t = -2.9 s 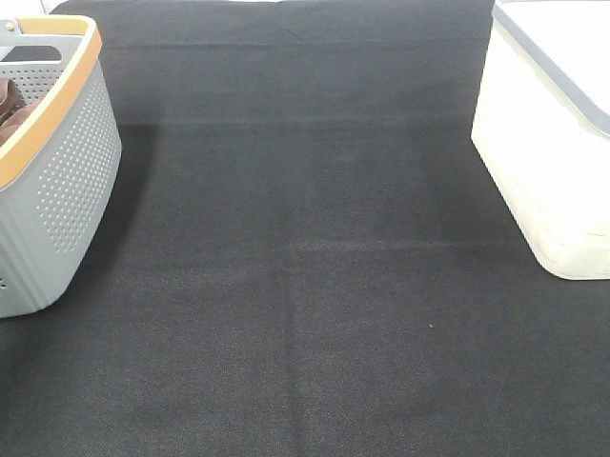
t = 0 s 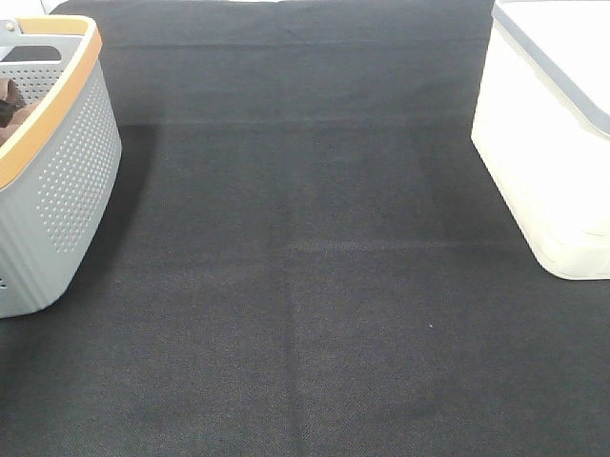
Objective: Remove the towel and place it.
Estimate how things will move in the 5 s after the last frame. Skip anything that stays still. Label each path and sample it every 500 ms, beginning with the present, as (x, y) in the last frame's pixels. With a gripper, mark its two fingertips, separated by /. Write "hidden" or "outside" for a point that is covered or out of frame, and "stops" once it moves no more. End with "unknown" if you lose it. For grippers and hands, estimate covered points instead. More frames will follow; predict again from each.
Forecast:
brown towel: (6, 126) (6, 126) (6, 126) (6, 126) (6, 126) (6, 126) (6, 126) (6, 126) (6, 126) (6, 124) (11, 99)

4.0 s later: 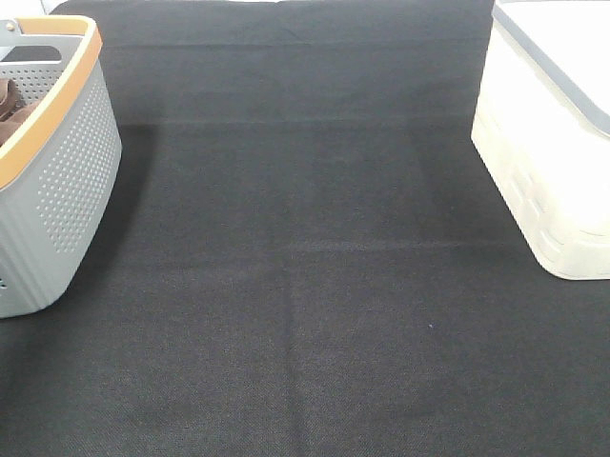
brown towel: (6, 126) (6, 124) (11, 99) (20, 74) (36, 54) (52, 35) (131, 38) (198, 41) (229, 47) stops
right gripper: outside outside outside outside outside outside outside (388, 23)/(392, 49) (291, 12)/(298, 39) (256, 12)/(264, 39) (243, 13)/(251, 40)

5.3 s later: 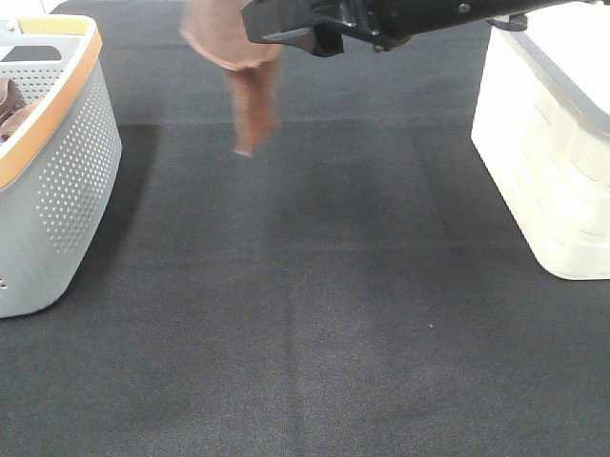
brown towel: (242, 49) (312, 69) (279, 56) (300, 57) (285, 52) (289, 73) (270, 89) (270, 99) (281, 97) (294, 78) (297, 71)
right gripper: (242, 11)/(250, 39) (236, 10)/(242, 39) (234, 10)/(239, 36) (237, 16)/(242, 43) (249, 21)/(254, 45) (255, 50)/(260, 73) (313, 122)/(323, 140) outside outside outside outside

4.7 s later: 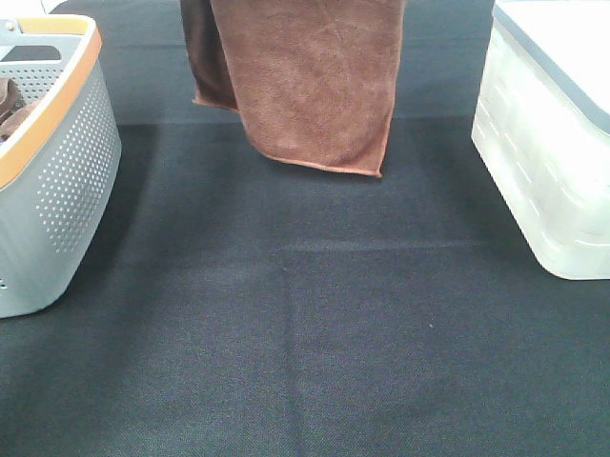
brown towel: (303, 74) (294, 69) (322, 109) (324, 151) (317, 177) (306, 202) (294, 227) (294, 236) (297, 239) stops
left gripper: outside outside (213, 97)/(220, 94) (194, 156)/(202, 154) (184, 181)/(193, 178) (162, 212)/(185, 215) (138, 244)/(178, 253) (112, 169)/(164, 181) (85, 55)/(147, 68) outside outside
right gripper: outside outside (411, 89)/(418, 90) (423, 143)/(431, 143) (425, 183)/(433, 183) (424, 212)/(446, 209) (423, 240)/(461, 232) (423, 206)/(477, 196) (423, 149)/(492, 139) (484, 93)/(566, 84) (570, 270)/(608, 278)

